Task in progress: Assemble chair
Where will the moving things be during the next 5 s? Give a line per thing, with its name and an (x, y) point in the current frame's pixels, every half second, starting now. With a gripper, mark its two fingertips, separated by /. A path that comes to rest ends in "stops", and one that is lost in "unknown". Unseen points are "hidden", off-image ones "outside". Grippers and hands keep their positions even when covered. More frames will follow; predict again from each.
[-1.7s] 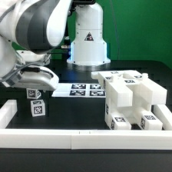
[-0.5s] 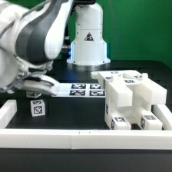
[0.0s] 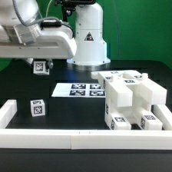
white cube nut with markers: (41, 67) (65, 53) (83, 49) (96, 52) (118, 58) (136, 60) (141, 63) (143, 66) (146, 70) stops
gripper: (36, 66)/(46, 67) (50, 61)/(61, 61) (80, 49)/(93, 49) (96, 56)/(109, 56) (115, 60)/(128, 61) (129, 60)/(142, 60) (137, 66)/(150, 66) (138, 68)/(151, 68) (138, 71)/(151, 71) (136, 71)/(152, 72) (130, 72)/(158, 73)

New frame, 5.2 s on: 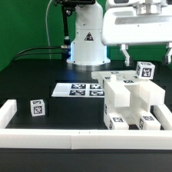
white cube nut with markers: (146, 70) (146, 70) (146, 70) (146, 71) (146, 71) (147, 71) (148, 71) (148, 71) (147, 71) (148, 71) (151, 71)
white chair assembly: (130, 99) (130, 99) (130, 99) (131, 99) (132, 100) (133, 100) (133, 100) (133, 100) (132, 100) (134, 99) (137, 99)
gripper: (133, 66)/(162, 65) (129, 66)/(159, 66) (132, 69)/(162, 69) (140, 71)/(154, 71) (142, 70)/(153, 72) (144, 70)/(153, 73) (133, 66)/(163, 67) (131, 69)/(160, 67) (137, 73)/(155, 72) (140, 73)/(153, 73) (142, 72)/(154, 74)

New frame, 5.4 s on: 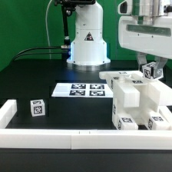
white cube nut with markers: (152, 71) (153, 71) (153, 71) (154, 71) (155, 72) (157, 72) stops
white chair assembly: (138, 99) (138, 99) (138, 99) (138, 99) (139, 99) (141, 99) (141, 99) stops
gripper: (146, 72)/(154, 75) (141, 70)/(165, 74) (140, 69)/(170, 71) (140, 70)/(170, 69) (149, 70)/(162, 70) (152, 69)/(163, 71) (152, 69)/(164, 72) (145, 69)/outside (142, 70)/(170, 70) (149, 70)/(163, 70) (153, 69)/(164, 71)

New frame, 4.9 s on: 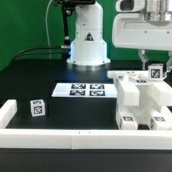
white cube nut with markers: (157, 72) (160, 74) (159, 75) (159, 75) (160, 75) (160, 75) (160, 75) (160, 76) stops
gripper: (151, 69)/(163, 70) (155, 70)/(162, 73) (147, 70)/(169, 74) (145, 72)/outside (149, 74)/outside (155, 73)/(168, 74) (157, 73)/(167, 75) (151, 71)/outside (142, 73)/outside (146, 75)/outside (153, 74)/(166, 76)

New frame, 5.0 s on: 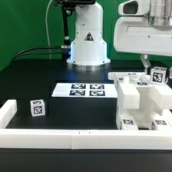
gripper: (153, 74)/(166, 76) (157, 74)/(165, 77) (154, 72)/(169, 79) (149, 74)/outside (149, 74)/outside (155, 74)/(167, 77) (159, 75)/(164, 78) (155, 75)/(167, 80) (149, 76)/outside (148, 77)/outside (154, 77)/(168, 78)

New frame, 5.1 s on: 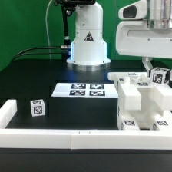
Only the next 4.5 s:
gripper: (155, 77)/(167, 78) (158, 77)/(166, 80) (159, 78)/(163, 81) (161, 78)/(162, 81) (160, 73)/(163, 80) (159, 65)/(163, 71) (145, 62)/(155, 66) (123, 59)/(143, 58) (98, 65)/(127, 62) (78, 71)/(109, 67)

